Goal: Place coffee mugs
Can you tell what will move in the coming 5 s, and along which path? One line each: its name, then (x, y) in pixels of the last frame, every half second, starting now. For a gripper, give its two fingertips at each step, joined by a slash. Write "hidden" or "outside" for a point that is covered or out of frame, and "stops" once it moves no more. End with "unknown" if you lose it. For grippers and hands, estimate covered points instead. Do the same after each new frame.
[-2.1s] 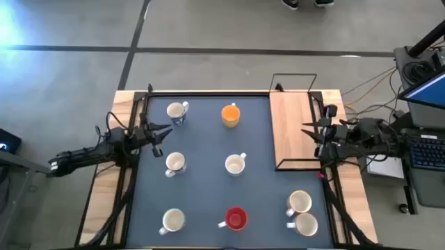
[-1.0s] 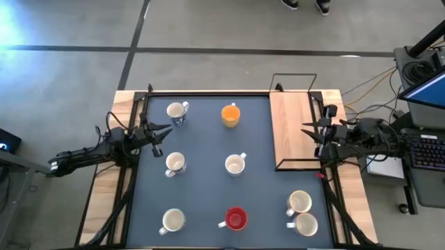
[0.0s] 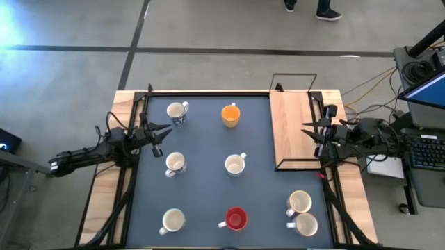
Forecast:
robot's right gripper: (294, 131)/(294, 127) (294, 131)/(294, 127) (294, 131)/(294, 127) (291, 129)/(292, 126) (285, 128)/(286, 125) (279, 133)/(279, 130) (269, 131)/(270, 129) (257, 152)/(257, 150) (263, 176)/(264, 174) (284, 201)/(286, 199) (291, 206)/(293, 203)

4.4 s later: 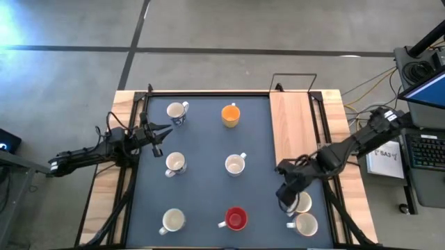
pink mug with cream interior: (298, 203) (298, 203) (298, 203) (298, 203) (298, 203) (287, 203) (273, 185) (266, 154) (281, 122) (291, 110) (298, 103)
robot's right gripper: (282, 197)/(283, 195) (290, 205)/(292, 203) (290, 207)/(292, 205) (289, 207)/(290, 205) (289, 207)/(291, 205) (287, 212)/(287, 212) (277, 195)/(277, 195) (267, 166)/(267, 165) (277, 131)/(277, 131) (280, 115)/(280, 115) (291, 106)/(291, 106)

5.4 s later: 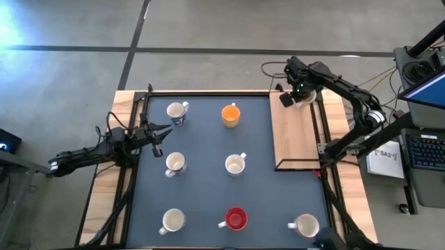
robot's right gripper: (297, 99)/(297, 99) (296, 97)/(296, 97) (295, 98)/(298, 97) (297, 96)/(300, 95) (297, 95)/(300, 94) (284, 113)/(286, 111) (264, 138)/(266, 136) (249, 148)/(252, 143) (237, 155)/(238, 150) (235, 158)/(236, 154) (236, 156)/(236, 156)

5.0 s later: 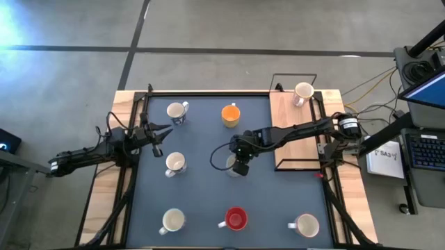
pale blue mug with white interior: (236, 165) (252, 144) (263, 128) (275, 112) (280, 105) (282, 101) stops
robot's right gripper: (236, 156)/(236, 156) (254, 136)/(254, 136) (268, 111)/(268, 111) (277, 102)/(277, 102) (282, 93)/(282, 93) (283, 93)/(284, 91) (285, 91)/(286, 89) (282, 102)/(283, 100) (282, 102)/(283, 100) (281, 105)/(283, 102) (279, 104)/(280, 104)

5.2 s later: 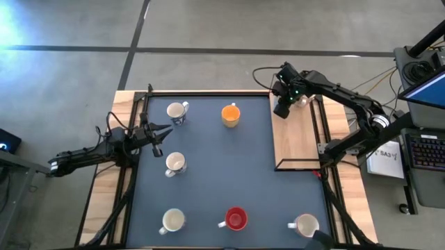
robot's left gripper: (172, 126)/(173, 129) (172, 126)/(173, 129) (172, 126)/(173, 129) (172, 126)/(173, 129) (172, 126)/(173, 129) (172, 126)/(173, 129) (172, 126)/(173, 129) (172, 126)/(173, 128) (171, 125)/(172, 128) (175, 124)/(175, 126) (180, 137)/(180, 139)
robot's right gripper: (279, 104)/(279, 103) (281, 97)/(281, 97) (281, 99)/(281, 99) (281, 98)/(281, 97) (281, 98)/(281, 97) (280, 98)/(281, 96) (277, 92)/(279, 89) (267, 104)/(269, 102) (260, 123)/(261, 121) (257, 130)/(258, 128) (268, 134)/(269, 132)

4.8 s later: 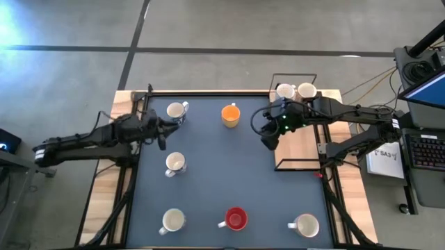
white mug with purple pattern: (176, 164) (176, 164) (176, 164) (178, 163) (191, 159) (203, 155) (217, 152) (225, 151) stops
robot's left gripper: (179, 125)/(180, 127) (179, 158)/(180, 160) (179, 168)/(180, 169) (181, 166)/(185, 170) (190, 169)/(190, 169) (209, 158)/(209, 158) (226, 153)/(226, 153) (230, 154)/(231, 154) (228, 154)/(230, 158) (199, 133)/(202, 136) (178, 115)/(181, 118)
robot's right gripper: (261, 132)/(262, 129) (272, 137)/(273, 134) (272, 138)/(273, 135) (272, 138)/(274, 135) (273, 138)/(274, 135) (273, 138)/(274, 135) (273, 138)/(274, 135) (273, 138)/(274, 135) (273, 138)/(274, 135) (273, 138)/(274, 135) (268, 137)/(269, 134)

